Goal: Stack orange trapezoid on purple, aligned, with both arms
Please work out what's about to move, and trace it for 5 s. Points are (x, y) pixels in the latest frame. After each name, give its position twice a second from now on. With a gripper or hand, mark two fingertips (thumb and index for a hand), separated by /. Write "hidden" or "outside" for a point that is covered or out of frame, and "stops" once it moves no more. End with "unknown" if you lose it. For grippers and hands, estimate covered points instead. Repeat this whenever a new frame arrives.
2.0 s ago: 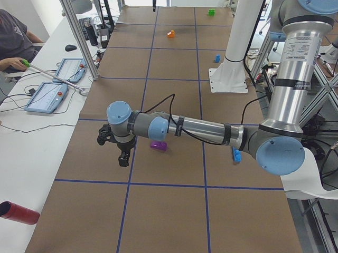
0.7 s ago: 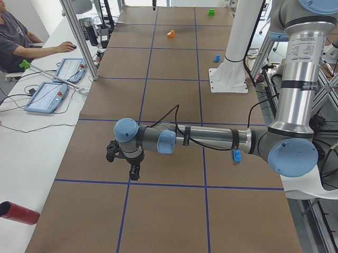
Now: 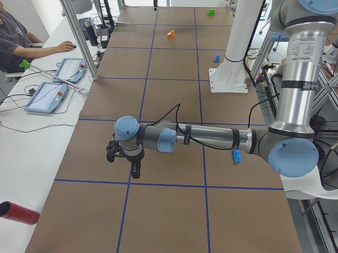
purple trapezoid block: hidden (159, 145) (159, 145) (159, 145) (159, 145) (159, 145) (159, 145) (159, 133) (158, 112) (158, 91) (159, 82)
hand on the left: (72, 46)/(76, 46) (72, 47)/(77, 47) (72, 47)/(77, 47) (72, 47)/(77, 47) (72, 47)/(77, 47) (72, 47)/(77, 47) (72, 47)/(77, 47) (62, 51)/(66, 52) (44, 59)/(48, 60) (26, 66)/(29, 68) (23, 67)/(25, 70)
hand on the right: outside outside outside (79, 25)/(83, 23) (77, 26)/(82, 24) (75, 28)/(80, 26) (73, 29)/(78, 28) outside outside outside outside
robot's left gripper: (138, 175)/(140, 157) (137, 172)/(139, 155) (136, 170)/(139, 153) (138, 163)/(142, 147) (145, 152)/(150, 138) (154, 147)/(158, 134) (158, 148)/(161, 137) (159, 150)/(161, 140) (156, 135)/(157, 131) (157, 95)/(158, 91) (161, 77)/(162, 74)

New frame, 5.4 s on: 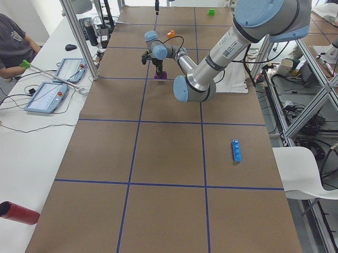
orange trapezoid block: (171, 34) (171, 34) (171, 34) (171, 34) (171, 34) (171, 34) (171, 34) (171, 34) (171, 34) (171, 34) (162, 34)
robot's left gripper: (162, 78)/(162, 75) (163, 78)/(164, 75) (164, 78)/(164, 75) (164, 79)/(165, 76) (161, 78)/(162, 71) (157, 77)/(158, 69) (156, 76)/(157, 69) (156, 76)/(157, 68) (156, 75)/(157, 67) (156, 74)/(156, 66) (153, 77)/(154, 68)
robot's right gripper: (158, 15)/(159, 11) (158, 15)/(159, 11) (158, 15)/(159, 11) (158, 15)/(159, 11) (159, 18)/(160, 14) (162, 26)/(163, 22) (165, 30)/(167, 27) (169, 34)/(170, 30) (172, 36)/(173, 32) (172, 36)/(172, 34) (164, 36)/(164, 35)

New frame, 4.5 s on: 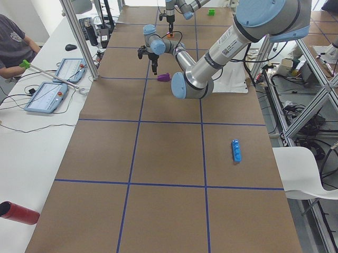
orange trapezoid block: (171, 34) (163, 34) hidden hidden hidden hidden hidden hidden hidden hidden hidden
robot's left gripper: (156, 75)/(157, 67) (153, 76)/(154, 68) (151, 93)/(154, 84) (149, 104)/(153, 95) stops
robot's right gripper: (172, 36)/(172, 34) (165, 36)/(165, 35) (163, 51)/(163, 49) (166, 65)/(167, 63) (167, 71)/(168, 68) (167, 72)/(167, 69) (167, 73)/(168, 70) stops

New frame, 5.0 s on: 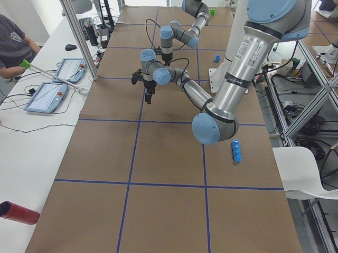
robot's left gripper: (149, 104)/(153, 94) (149, 103)/(153, 93) (150, 102)/(153, 93) (150, 102)/(154, 92) (150, 101)/(154, 92) (150, 101)/(154, 91) (148, 107)/(152, 97) (139, 129)/(146, 117) (130, 158)/(139, 143) (129, 168)/(138, 153) (129, 168)/(136, 151)
robot's right gripper: (168, 75)/(168, 72) (168, 75)/(168, 73) (167, 76)/(168, 73) (167, 76)/(168, 73) (167, 76)/(168, 73) (166, 75)/(167, 68) (158, 53)/(161, 47) (157, 28)/(158, 23) (158, 14)/(158, 9) (160, 10)/(160, 6) (159, 8)/(159, 3)

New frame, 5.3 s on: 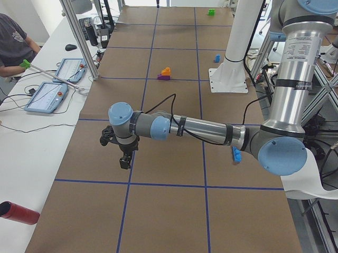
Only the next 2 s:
hand on the left: (23, 67)/(25, 70) (17, 56)/(20, 58) (16, 53)/(19, 56) (18, 55)/(22, 60) (20, 57)/(24, 63)

